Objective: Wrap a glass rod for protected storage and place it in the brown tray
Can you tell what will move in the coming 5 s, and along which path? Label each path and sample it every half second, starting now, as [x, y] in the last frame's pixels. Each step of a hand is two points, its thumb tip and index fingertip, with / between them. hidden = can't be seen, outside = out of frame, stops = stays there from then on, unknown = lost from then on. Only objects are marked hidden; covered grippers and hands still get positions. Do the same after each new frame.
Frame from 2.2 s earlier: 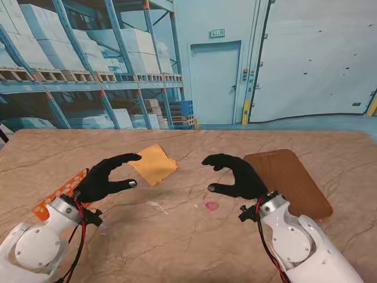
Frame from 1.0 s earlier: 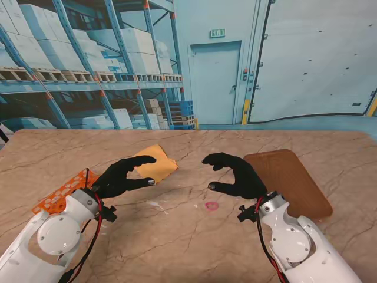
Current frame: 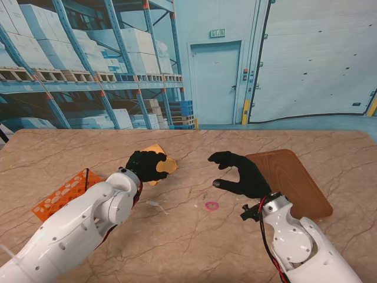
yellow cloth: [153, 165] [153, 165] [153, 165] [153, 164] [153, 164] [155, 166] [157, 168] [161, 172] [167, 178] [168, 186] [167, 192]
left robot hand: [167, 175]/[166, 159] [164, 176]/[165, 159] [164, 177]/[167, 160] [162, 179]/[167, 162] [164, 180]/[170, 163] [167, 182]/[175, 166] [170, 184]/[179, 169] [172, 186]/[181, 173] [174, 191]/[182, 185] [172, 196]/[178, 196] [167, 202]/[173, 204]
right robot hand: [213, 183]/[209, 160] [219, 180]/[214, 157] [219, 180]/[215, 157] [220, 180]/[216, 157] stops

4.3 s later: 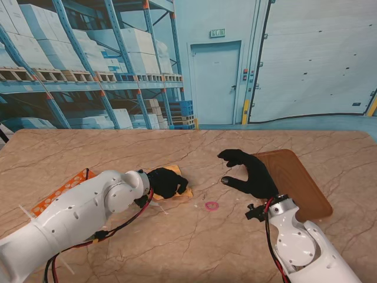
yellow cloth: [168, 183] [168, 190] [167, 196] [167, 200] [167, 200] [169, 200] [173, 200] stops
left robot hand: [174, 194]/[180, 193] [169, 200]/[175, 201] [165, 206]/[170, 210] [163, 208]/[171, 208] [175, 201]/[180, 197] [187, 200]/[190, 197] [194, 202]/[196, 199] [193, 195]/[195, 190] [193, 190]/[196, 183] [170, 187]/[178, 175] [126, 182]/[131, 164]

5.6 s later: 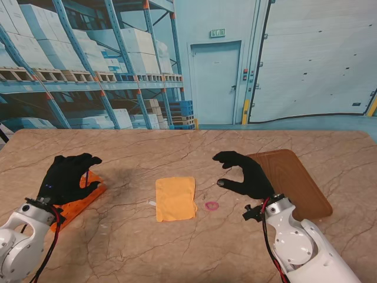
dark blue glass rod: [86, 183] [86, 183] [86, 183] [86, 183] [86, 183] [86, 183] [85, 184] [84, 184] [84, 182] [88, 179] [106, 176]
left robot hand: [99, 183]/[101, 162] [89, 185]/[90, 163] [86, 187]/[86, 166] [87, 187]/[87, 170] [88, 186]/[89, 175] [88, 186]/[89, 177] [88, 185]/[89, 179] [86, 184]/[89, 178] [86, 182]/[90, 176] [91, 179]/[95, 174] [109, 177]/[113, 172]

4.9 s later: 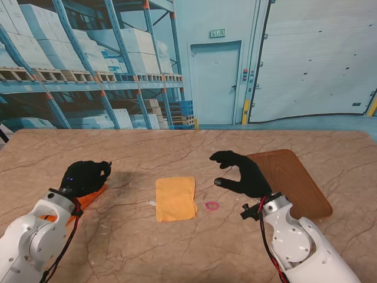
dark blue glass rod: [101, 176] [131, 175] [154, 177] [167, 183] [173, 188] [173, 190] [173, 192] [173, 195] [174, 195] stops
left robot hand: [105, 177]/[108, 172] [132, 177]/[136, 172] [155, 178]/[159, 173] [169, 184]/[173, 178] [177, 187]/[182, 181] [178, 190]/[184, 183] [178, 192]/[184, 185] [178, 196]/[185, 188] [179, 198]/[186, 188] [180, 199]/[187, 187] [182, 198]/[188, 184]
right robot hand: [214, 182]/[210, 159] [216, 181]/[212, 158] [216, 181]/[212, 157] [217, 180]/[213, 156] [218, 180]/[214, 156] [219, 180]/[215, 156] stops

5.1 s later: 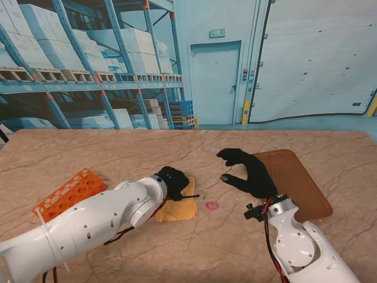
left robot hand: [182, 198]/[188, 183] [178, 194]/[176, 186] [166, 211]/[164, 198] [164, 217]/[164, 201] [162, 219]/[165, 203] [162, 215]/[165, 206] [161, 210]/[164, 205] [162, 209]/[165, 203] [163, 208]/[166, 202] [165, 208]/[168, 200] [172, 212]/[169, 194]
right robot hand: [221, 177]/[217, 155] [220, 179]/[217, 157] [210, 192]/[206, 173] [203, 215]/[196, 198] [197, 217]/[186, 206] [193, 215]/[183, 207] [190, 206]/[183, 202] [188, 207]/[180, 201] [186, 208]/[176, 201] [185, 208]/[174, 199] [185, 202]/[176, 193]

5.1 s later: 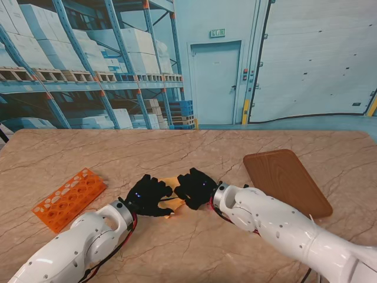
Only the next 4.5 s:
yellow cloth: [174, 196] [175, 194] [175, 192] [175, 190] stops
left robot hand: [173, 213]/[170, 193] [173, 209]/[171, 192] [168, 200]/[173, 190] [167, 195]/[173, 183] [166, 189]/[174, 176] [166, 185]/[174, 171] [168, 184]/[175, 170] [170, 185]/[176, 171] stops
right robot hand: [186, 201]/[177, 192] [184, 198]/[176, 189] [184, 195]/[176, 185] [185, 192]/[179, 183] [186, 189]/[182, 182] [188, 184]/[185, 177] [187, 183]/[185, 171] [186, 186]/[183, 170] [185, 187]/[180, 172] [186, 184]/[181, 174]

